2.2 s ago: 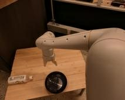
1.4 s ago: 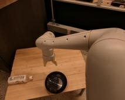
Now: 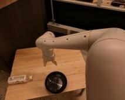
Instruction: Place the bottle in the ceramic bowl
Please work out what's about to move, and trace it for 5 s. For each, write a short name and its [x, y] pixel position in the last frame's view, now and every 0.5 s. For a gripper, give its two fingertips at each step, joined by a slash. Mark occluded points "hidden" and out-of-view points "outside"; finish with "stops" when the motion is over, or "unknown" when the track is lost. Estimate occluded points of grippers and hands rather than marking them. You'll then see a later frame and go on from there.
robot's right gripper: [44, 65]/[56, 64] [42, 66]/[55, 64] [39, 69]/[49, 63] [37, 70]/[46, 62] [32, 71]/[38, 60] [29, 70]/[29, 59] [29, 70]/[28, 59] [25, 71]/[23, 59] [27, 73]/[25, 62] [26, 74]/[24, 63] [23, 74]/[22, 63]

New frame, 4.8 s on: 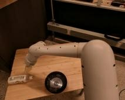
robot's right gripper: [24, 74]/[23, 63] [24, 76]/[22, 65] [25, 79]/[24, 67] [23, 84]/[22, 72] [23, 85]/[22, 73] [23, 84]/[22, 72] [26, 85]/[24, 74] [28, 86]/[26, 76] [28, 87]/[26, 76] [27, 88]/[26, 77] [26, 87]/[26, 78]

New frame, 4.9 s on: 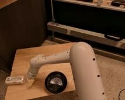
plastic bottle with white label: [18, 80] [19, 80] [20, 80] [22, 78] [29, 74] [35, 71] [38, 71] [41, 71] [43, 74] [46, 76] [47, 80]
robot's right gripper: [27, 88]/[26, 77] [26, 85]/[26, 82] [26, 84]/[26, 83] [33, 77]/[32, 76] [38, 72]/[38, 71] [44, 70]/[44, 69] [49, 71]/[49, 70] [51, 71]/[51, 70] [54, 73]/[53, 72] [56, 75]/[56, 74] [58, 78]/[57, 77]

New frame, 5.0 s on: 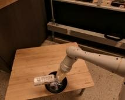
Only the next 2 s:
plastic bottle with white label: [47, 80] [50, 83] [52, 83] [53, 83] [53, 83]
robot's right gripper: [58, 78]/[57, 77] [61, 81]/[61, 81] [63, 84]/[62, 80] [65, 87]/[61, 77] [65, 88]/[61, 76]

